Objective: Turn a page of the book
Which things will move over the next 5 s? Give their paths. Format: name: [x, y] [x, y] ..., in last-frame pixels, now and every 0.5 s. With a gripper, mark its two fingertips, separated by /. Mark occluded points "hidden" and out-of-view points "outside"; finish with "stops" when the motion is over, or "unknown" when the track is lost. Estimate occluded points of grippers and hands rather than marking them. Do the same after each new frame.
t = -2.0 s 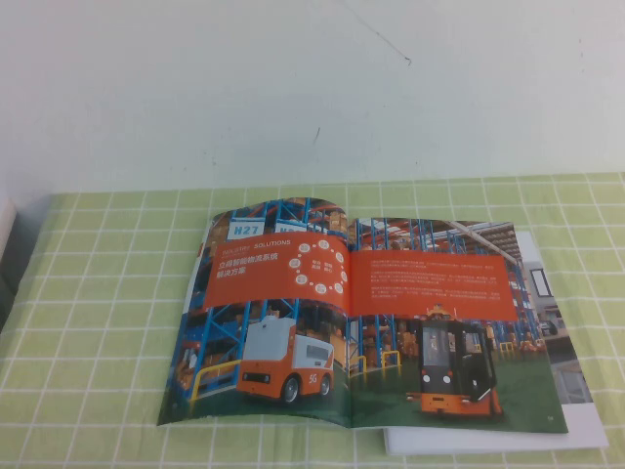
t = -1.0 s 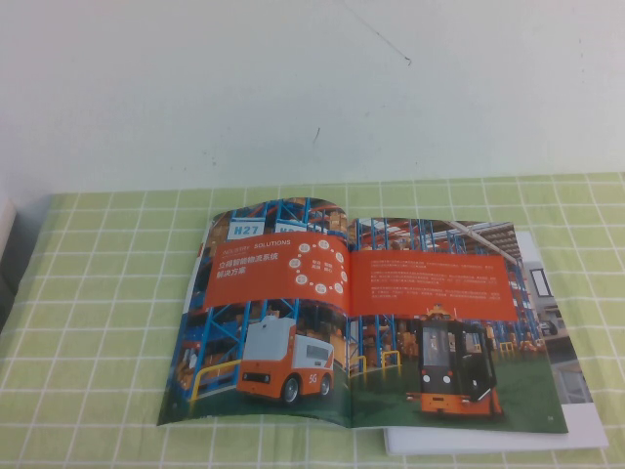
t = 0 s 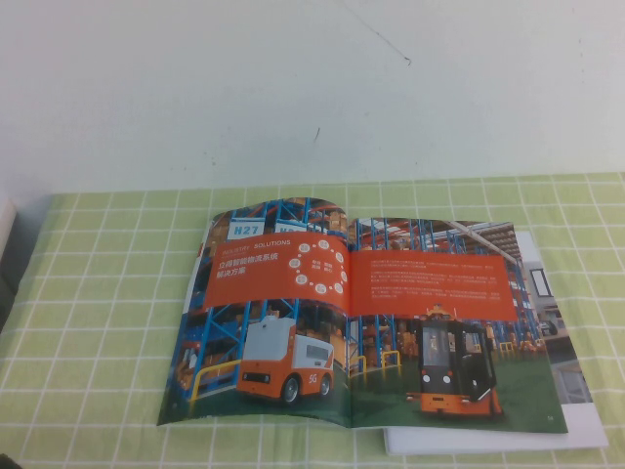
robot's left gripper: outside/[1, 467] [19, 451]/[19, 451] [86, 443]/[86, 443] [95, 251]/[95, 251] [235, 254]/[235, 254] [316, 280]/[316, 280] [314, 325]/[314, 325] [308, 343]/[308, 343] stops
robot's right gripper: outside outside outside outside outside outside outside outside [610, 348]/[611, 348] [540, 361]/[574, 356] [520, 370]/[554, 370]

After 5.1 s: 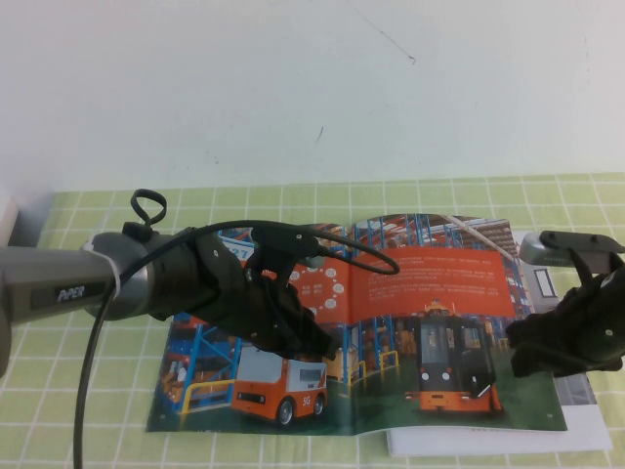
robot's right gripper: [519, 369]/[553, 370] [512, 364]/[545, 367] [508, 360]/[537, 363] [509, 353]/[538, 355] [504, 353]/[540, 356] [505, 349]/[541, 353] [520, 357]/[545, 357] [512, 344]/[544, 344] [531, 360]/[566, 361] [520, 372]/[555, 374] [521, 371]/[551, 373]

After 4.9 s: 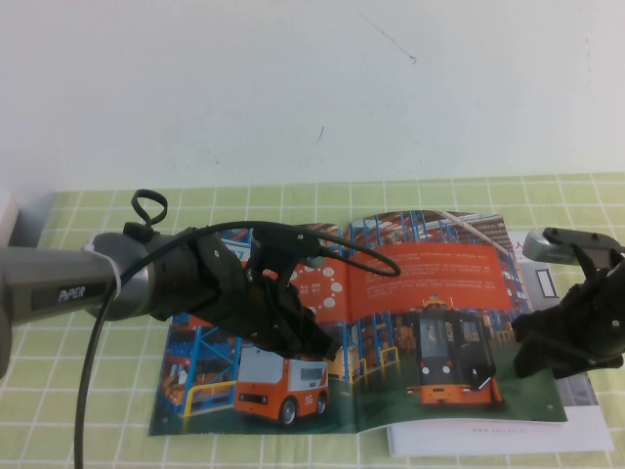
open illustrated book: [356, 325] [357, 324] [357, 323] [357, 322] [357, 322] [357, 316] [357, 311] [357, 308] [358, 305] stops
robot's right gripper: [520, 371]/[551, 373] [525, 372]/[550, 372] [527, 364]/[552, 363] [519, 358]/[555, 357] [514, 354]/[551, 356] [498, 341]/[524, 343] [490, 331]/[509, 332] [470, 313]/[497, 314] [464, 298]/[493, 300] [458, 295]/[474, 297] [443, 279]/[447, 280]

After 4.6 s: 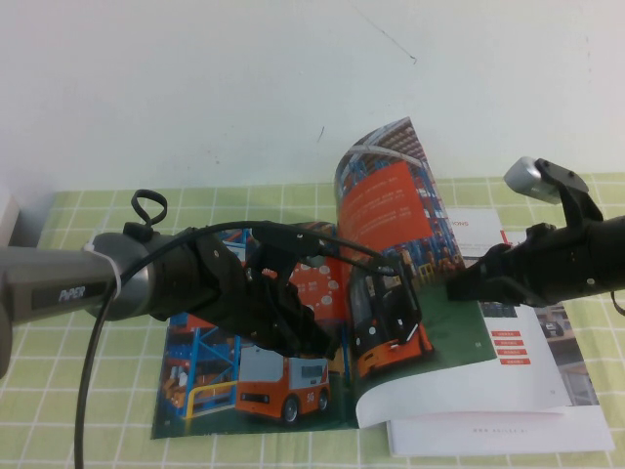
open illustrated book: [357, 304] [355, 301] [353, 299] [353, 298] [353, 298] [353, 298] [353, 298] [344, 295] [328, 288] [320, 282] [319, 282]
robot's left gripper: [309, 340]/[309, 340] [308, 339]/[308, 339] [300, 309]/[300, 309] [298, 281]/[298, 281] [338, 228]/[338, 228] [531, 400]/[531, 400] [516, 407]/[516, 408] [468, 375]/[468, 375] [432, 354]/[432, 354] [422, 342]/[422, 342] [416, 335]/[416, 335]
robot's right gripper: [453, 291]/[466, 292] [441, 277]/[443, 277] [434, 269]/[434, 269] [431, 269]/[431, 269] [430, 268]/[431, 268] [430, 268]/[430, 268] [430, 268]/[430, 268] [430, 268]/[430, 268] [431, 266]/[431, 266] [418, 275]/[432, 271] [448, 252]/[458, 249]

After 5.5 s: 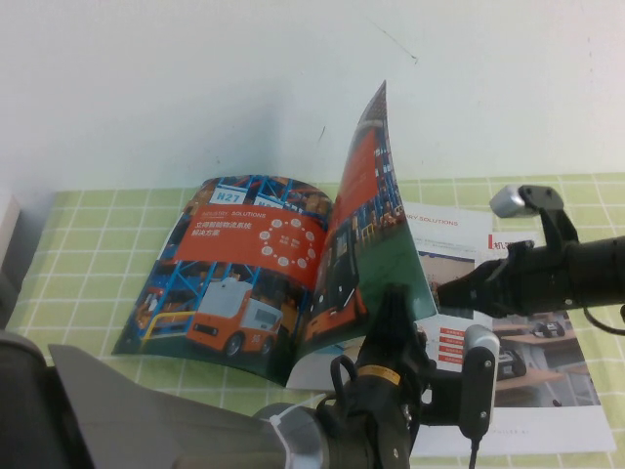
open illustrated book: [318, 281] [315, 285] [311, 285] [350, 315] [374, 319] [371, 321] [371, 325] [375, 336] [377, 351] [373, 354] [371, 354]
white booklet with photo cover: [477, 343] [477, 343] [477, 343] [519, 359] [546, 350] [552, 349] [551, 349] [551, 349] [550, 349] [546, 348] [544, 347]
robot's left gripper: [412, 327]/[412, 327] [357, 290]/[357, 290] [248, 305]/[248, 306] [242, 310]/[242, 311] [295, 265]/[295, 265] [296, 252]/[296, 252] [278, 200]/[278, 200] [272, 198]/[272, 198] [268, 198]/[268, 198] [223, 130]/[223, 130] [148, 232]/[148, 232]
robot's right gripper: [445, 294]/[447, 293] [445, 322]/[446, 322] [448, 332]/[449, 332] [486, 353]/[488, 353] [527, 322]/[529, 322] [440, 299]/[440, 299] [416, 325]/[416, 325] [424, 349]/[424, 349] [431, 347]/[431, 347] [429, 214]/[429, 214] [443, 202]/[443, 202]

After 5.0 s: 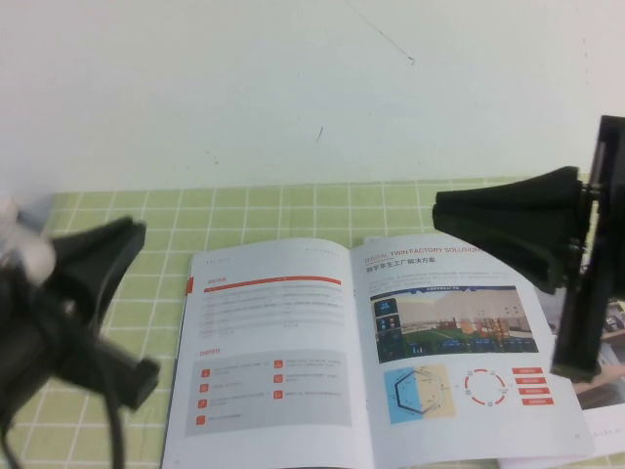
robot's left gripper: [148, 232]/[148, 232] [97, 330]/[97, 330] [97, 330]/[97, 330] [97, 330]/[97, 330] [97, 330]/[97, 330] [97, 330]/[97, 330] [97, 330]/[97, 330] [69, 324]/[69, 324] [91, 400]/[91, 400] outside outside
robot's right gripper: [443, 202]/[443, 202] [481, 186]/[481, 186] [518, 169]/[518, 169] outside outside outside stops

